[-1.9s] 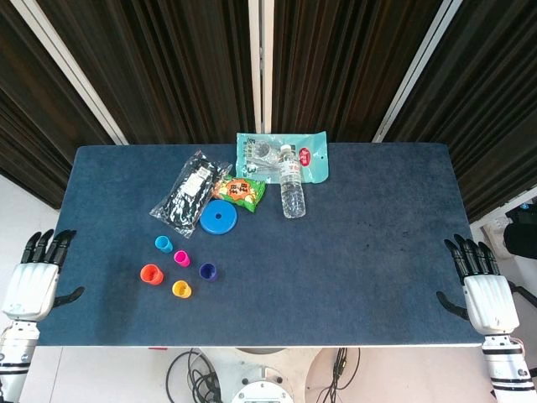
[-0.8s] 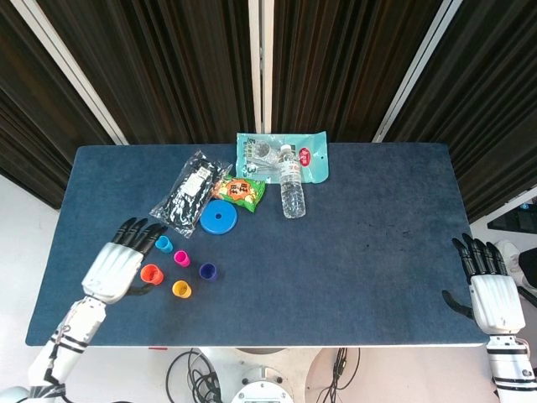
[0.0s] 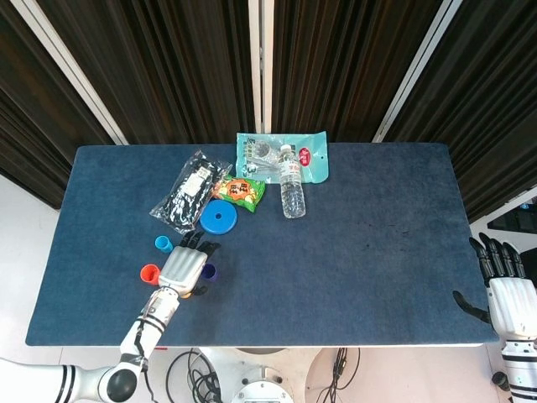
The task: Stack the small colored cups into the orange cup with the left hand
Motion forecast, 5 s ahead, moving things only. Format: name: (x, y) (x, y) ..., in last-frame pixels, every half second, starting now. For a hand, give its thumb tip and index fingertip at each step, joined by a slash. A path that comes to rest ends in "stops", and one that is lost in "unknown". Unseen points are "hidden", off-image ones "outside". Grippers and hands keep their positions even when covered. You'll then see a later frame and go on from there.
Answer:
purple cup: (209, 272) (209, 272) (208, 271) (203, 263) (166, 264) (148, 268) (148, 272) stops
left robot hand: (206, 288)/(220, 245) (202, 282)/(215, 250) (202, 280)/(211, 254) (198, 274)/(204, 249) (164, 275)/(166, 250) (146, 279)/(147, 255) (144, 282)/(146, 256) (151, 284)/(156, 253) (171, 298)/(184, 267) (178, 303)/(192, 277) (175, 300)/(188, 276)

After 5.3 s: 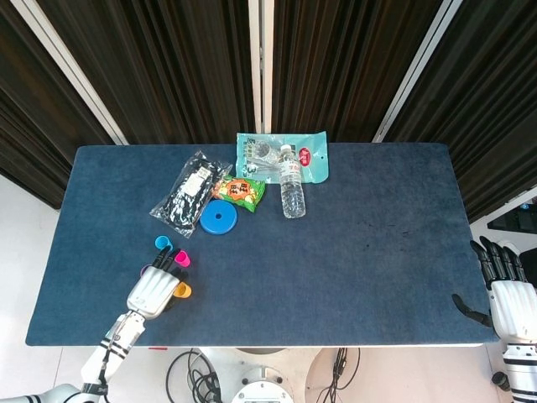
yellow cup: (181, 289) (173, 279) (148, 272) stops
light blue cup: (164, 244) (164, 244) (164, 244) (164, 244) (164, 244) (164, 244) (164, 244) (163, 245) (162, 243) (156, 244) (143, 257)
left robot hand: (175, 299)/(187, 276) (166, 290)/(175, 266) (142, 283)/(149, 259) (140, 282)/(148, 255) (147, 267)/(154, 232) (155, 254)/(161, 220) (159, 255)/(165, 224) (160, 255)/(166, 230) (158, 253)/(164, 231) (152, 254)/(156, 232) (140, 267)/(143, 244)

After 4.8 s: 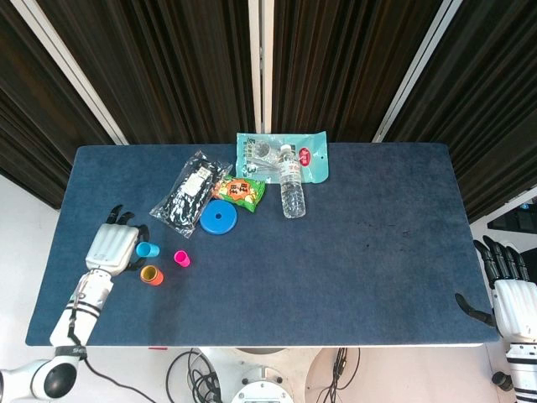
light blue cup: (148, 249) (136, 269) (142, 269) (149, 273) hidden hidden hidden hidden hidden (149, 273) (149, 273)
pink cup: (182, 259) (182, 259) (182, 259) (182, 259) (182, 259) (182, 259) (182, 259) (181, 259) (182, 255) (153, 266) (143, 271)
left robot hand: (144, 259)/(148, 237) (133, 279)/(136, 255) (138, 280)/(142, 257) (143, 284)/(150, 255) (163, 273)/(173, 235) (176, 270)/(182, 238) (180, 268)/(185, 247) (180, 267)/(183, 248) (180, 264)/(182, 244) (154, 275)/(153, 256) (142, 280)/(142, 260)

